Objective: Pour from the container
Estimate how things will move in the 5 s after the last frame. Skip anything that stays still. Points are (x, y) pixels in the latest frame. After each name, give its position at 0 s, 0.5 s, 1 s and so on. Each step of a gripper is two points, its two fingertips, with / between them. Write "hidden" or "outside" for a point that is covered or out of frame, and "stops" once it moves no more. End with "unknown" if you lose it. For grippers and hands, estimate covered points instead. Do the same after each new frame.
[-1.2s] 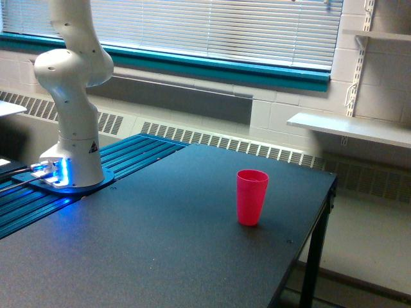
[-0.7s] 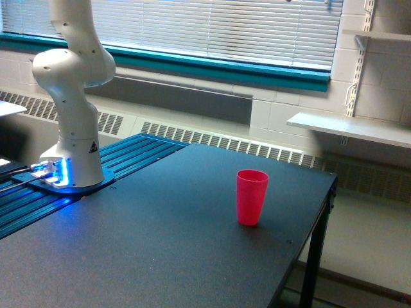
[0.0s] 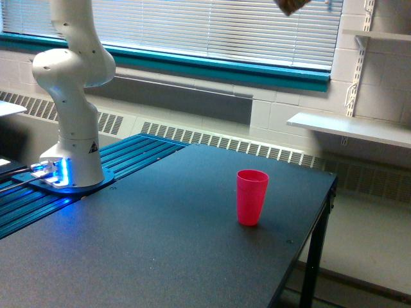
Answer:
clear plastic cup: (299, 0) (284, 8) (265, 29) (256, 53) (250, 75) (240, 97) (236, 112) (235, 123) (235, 134) (233, 142) (232, 148)
gripper: outside outside (262, 22)/(264, 23) (253, 54)/(254, 55) (246, 76)/(247, 77) (235, 96)/(236, 96) (229, 116)/(231, 116) (229, 130)/(231, 130) (231, 138)/(233, 138) (231, 142)/(233, 142) (228, 148)/(229, 148)

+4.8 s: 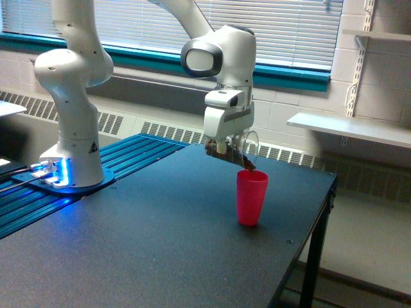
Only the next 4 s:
clear plastic cup: (232, 147) (233, 150) (238, 151) (240, 152) stops
gripper: (229, 146)/(230, 146) (228, 150)/(230, 149) (234, 150)/(235, 149) (236, 151)/(237, 151) stops

